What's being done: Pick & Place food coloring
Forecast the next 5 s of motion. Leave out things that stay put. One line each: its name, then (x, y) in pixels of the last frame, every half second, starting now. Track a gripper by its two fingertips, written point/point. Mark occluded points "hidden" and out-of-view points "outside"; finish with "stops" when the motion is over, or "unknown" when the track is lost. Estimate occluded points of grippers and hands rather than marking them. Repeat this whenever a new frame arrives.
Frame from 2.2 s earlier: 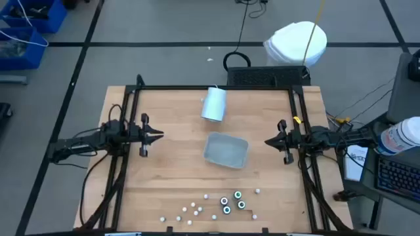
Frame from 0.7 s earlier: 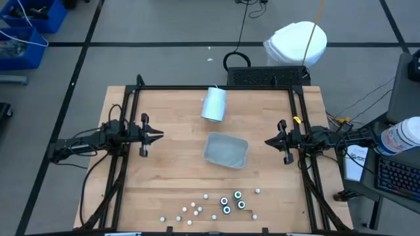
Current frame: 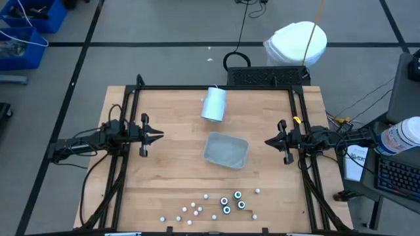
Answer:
robot's left gripper: (165, 133)/(165, 136) (165, 133)/(165, 136) (165, 133)/(165, 136) (165, 133)/(165, 136) (165, 133)/(165, 136) (164, 133)/(164, 135) (164, 133)/(164, 135) (165, 132)/(165, 134) (163, 129)/(163, 132) (162, 121)/(162, 124) (162, 122)/(162, 125)
robot's right gripper: (264, 143)/(264, 143) (264, 143)/(264, 143) (264, 143)/(264, 143) (264, 143)/(264, 143) (264, 143)/(264, 143) (266, 141)/(266, 141) (262, 143)/(262, 143) (253, 191)/(253, 191) (244, 216)/(244, 213) (243, 215)/(245, 205) (242, 209)/(244, 199)

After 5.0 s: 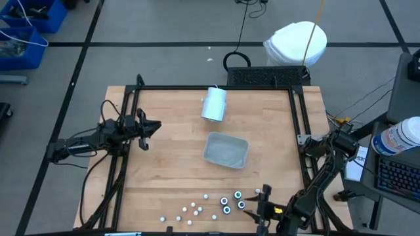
dark food coloring bottle: (241, 205) (241, 204) (241, 203) (241, 205) (242, 207) (233, 186) (217, 144) (215, 139) stops
robot's right gripper: (242, 209)/(244, 199) (240, 207)/(242, 197) (240, 207)/(241, 198) (241, 204)/(242, 199) (243, 210)/(243, 205) (239, 189)/(239, 183) (217, 140)/(218, 135) (214, 138)/(216, 134) (213, 140)/(215, 136) stops

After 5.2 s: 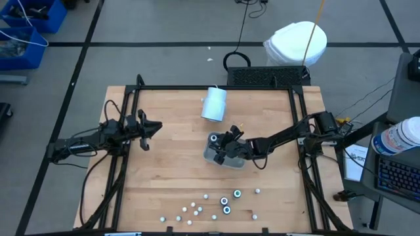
robot's left gripper: (163, 123)/(163, 126) (165, 125)/(165, 127) (174, 135)/(174, 135) (192, 142)/(192, 142) (204, 143)/(204, 143) (204, 147)/(204, 147) (204, 151)/(204, 151) (203, 148)/(203, 148) (200, 147)/(200, 148) (194, 147)/(194, 149) (195, 149)/(195, 151)
robot's right gripper: (211, 142)/(215, 136) (215, 140)/(219, 134) (242, 148)/(242, 148) (251, 160)/(251, 160) (252, 155)/(252, 155) (245, 146)/(245, 146) (242, 143)/(242, 143) (243, 145)/(243, 145) (246, 145)/(246, 145) (245, 172)/(245, 172) (243, 193)/(241, 183)

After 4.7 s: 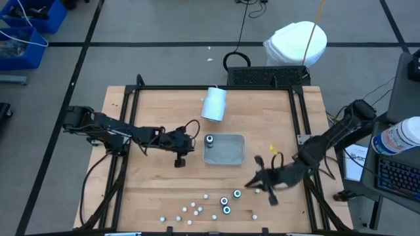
green food coloring bottle: (237, 193) (237, 193) (237, 193) (237, 193) (237, 193) (229, 178) (219, 159) (210, 151) stops
robot's right gripper: (244, 189)/(244, 188) (241, 195)/(238, 181) (236, 201)/(233, 187) (234, 201)/(232, 189) (233, 197)/(232, 191) (233, 176)/(233, 170) (216, 151)/(217, 146) (206, 151)/(208, 146) (208, 149)/(209, 145) (206, 150)/(208, 145) (205, 153)/(208, 144)

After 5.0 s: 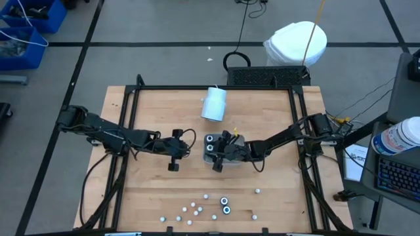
robot's left gripper: (190, 151)/(190, 153) (190, 151)/(190, 153) (192, 148)/(192, 150) (202, 156)/(202, 158) (221, 186)/(220, 188) (225, 191)/(217, 202) (232, 197)/(222, 208) stops
robot's right gripper: (205, 153)/(208, 144) (208, 150)/(211, 140) (242, 144)/(243, 144) (250, 145)/(250, 145) (251, 145)/(251, 145) (250, 148)/(250, 148) stops

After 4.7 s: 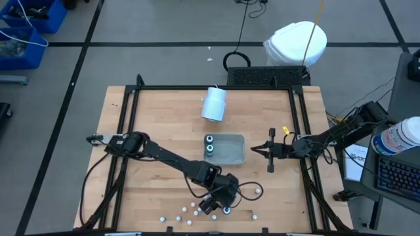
robot's left gripper: (230, 198)/(222, 208) (229, 199)/(223, 206) (229, 195)/(225, 201) (235, 154)/(235, 160) (231, 143)/(232, 149) (228, 142)/(229, 148) (226, 142)/(227, 148) (224, 143)/(226, 148) stops

